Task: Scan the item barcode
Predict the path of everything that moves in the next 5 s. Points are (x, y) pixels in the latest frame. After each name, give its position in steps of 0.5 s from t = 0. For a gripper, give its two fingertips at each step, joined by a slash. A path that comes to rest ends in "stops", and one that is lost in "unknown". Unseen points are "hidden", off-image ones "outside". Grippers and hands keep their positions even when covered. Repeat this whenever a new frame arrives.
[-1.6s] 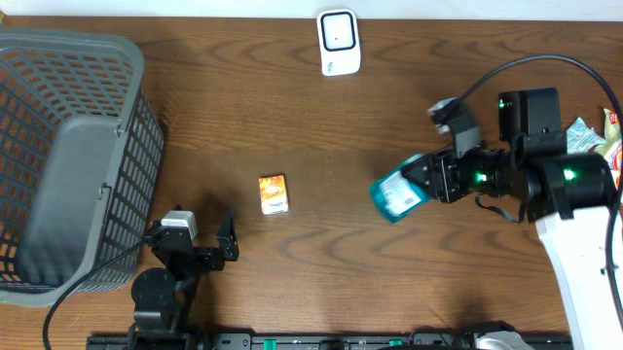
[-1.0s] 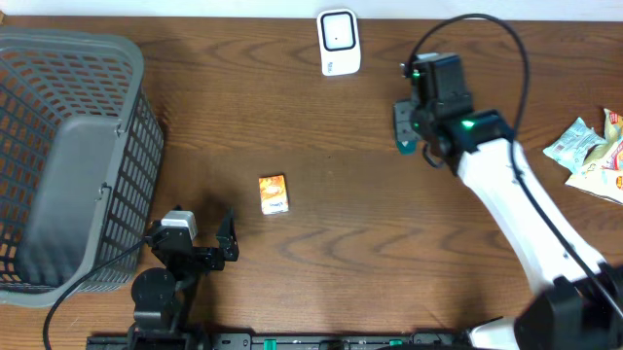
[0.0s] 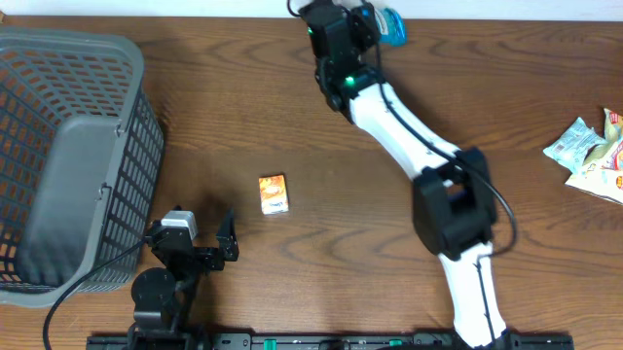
blue mouthwash bottle: (374, 26) (363, 27) (352, 28) (398, 33) (500, 62) (559, 110) (594, 132) stops
pale teal packet: (574, 145) (574, 145) (574, 145) (574, 145) (574, 145) (588, 160) (608, 184) hidden (608, 184) stops
cream snack bag: (607, 160) (607, 160) (607, 160) (607, 160) (607, 160) (613, 184) (621, 219) hidden (621, 224) stops
robot's right gripper: (356, 14)/(366, 5) (320, 9)/(328, 2) (317, 21)/(322, 14) (366, 24)/(371, 17) (503, 34)/(511, 28) (569, 97)/(581, 92) (537, 61)/(589, 65) (415, 23)/(454, 24) (275, 152)/(307, 139) (269, 186)/(290, 173) (272, 193)/(295, 184)

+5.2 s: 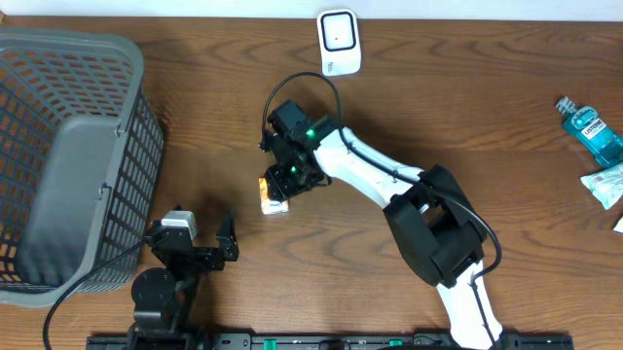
small orange tissue pack: (274, 194) (271, 200) (303, 194) (330, 207) (339, 207) (350, 214) (355, 223) (356, 188) (353, 125) (357, 74) hidden
robot's right gripper: (272, 196)/(284, 191) (275, 200)/(275, 200) (308, 193)/(308, 193) (335, 207)/(335, 207) (342, 206)/(342, 206) (355, 214)/(355, 214) (358, 220)/(358, 220) (369, 213)/(369, 213) (360, 121)/(360, 121) (369, 68)/(369, 68) (359, 38)/(359, 38)

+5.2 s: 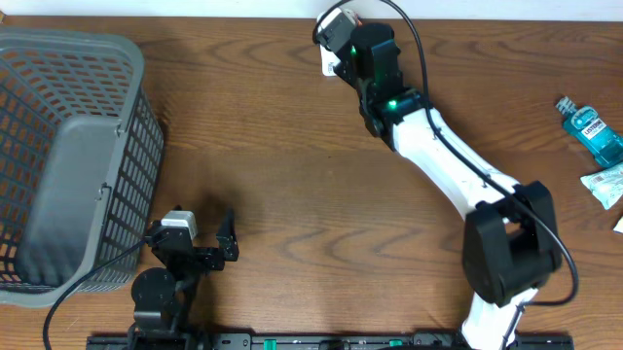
robot's right gripper: (356, 31)/(356, 31) (345, 11)/(345, 11) (351, 28)/(351, 28) (351, 25)/(351, 25) (339, 33)/(339, 33) (348, 26)/(348, 26) (402, 34)/(402, 34) (497, 80)/(497, 80) (549, 116)/(549, 116) (566, 158)/(566, 158) (539, 157)/(570, 188)

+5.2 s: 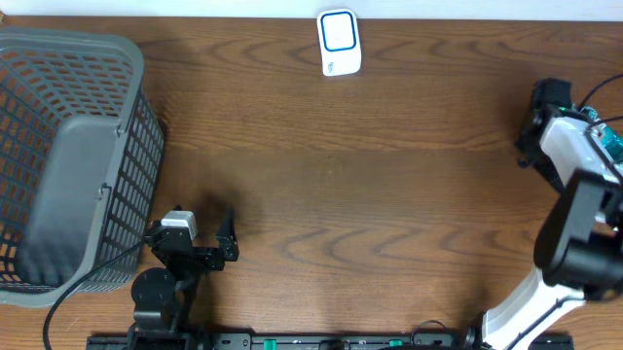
robot's right gripper: (547, 147)/(578, 181) (523, 65)/(565, 100) (474, 62)/(540, 64) (471, 91)/(534, 94) (474, 89)/(536, 96) (467, 86)/(528, 94) (483, 125)/(544, 135) (479, 169)/(534, 174) (482, 182)/(533, 187) (471, 191)/(518, 203) (476, 192)/(525, 205)

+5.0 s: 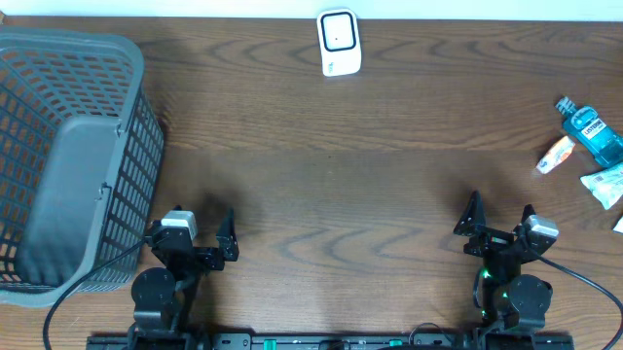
robot's left gripper: (181, 208)/(229, 210) (181, 208)/(229, 210) (181, 208)/(229, 210) (181, 208)/(229, 210) (180, 208)/(228, 210) (163, 201)/(214, 198) (154, 201)/(206, 198) stops

